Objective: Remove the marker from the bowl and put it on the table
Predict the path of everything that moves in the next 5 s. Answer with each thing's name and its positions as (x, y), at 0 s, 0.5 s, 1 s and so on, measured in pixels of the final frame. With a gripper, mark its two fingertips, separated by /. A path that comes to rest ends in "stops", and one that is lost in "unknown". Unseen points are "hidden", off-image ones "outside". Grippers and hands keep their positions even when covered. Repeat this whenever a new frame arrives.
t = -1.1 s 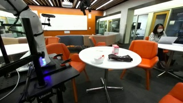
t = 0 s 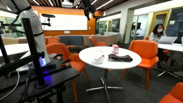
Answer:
red and white marker: (101, 58) (101, 58) (101, 58) (101, 58) (101, 58) (101, 58) (101, 58) (101, 58) (101, 57) (100, 55) (97, 51)
gripper: (95, 18)/(90, 20) (102, 27)/(97, 29) (105, 35)/(99, 36) (103, 44)/(98, 44) (101, 50)/(96, 49) (101, 56)/(98, 55) (102, 58)/(99, 57) (102, 58)/(100, 58) (102, 58)/(101, 58) (103, 55)/(102, 54) (100, 49)/(99, 48)

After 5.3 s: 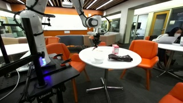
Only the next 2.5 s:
red and white marker: (95, 48) (88, 50) (86, 54) (87, 57) (87, 58) (88, 58)
gripper: (97, 48)/(96, 47) (90, 50)/(89, 50) (87, 54)/(86, 53) (88, 57)/(87, 57) (89, 57)/(87, 57) (92, 52)/(87, 52)

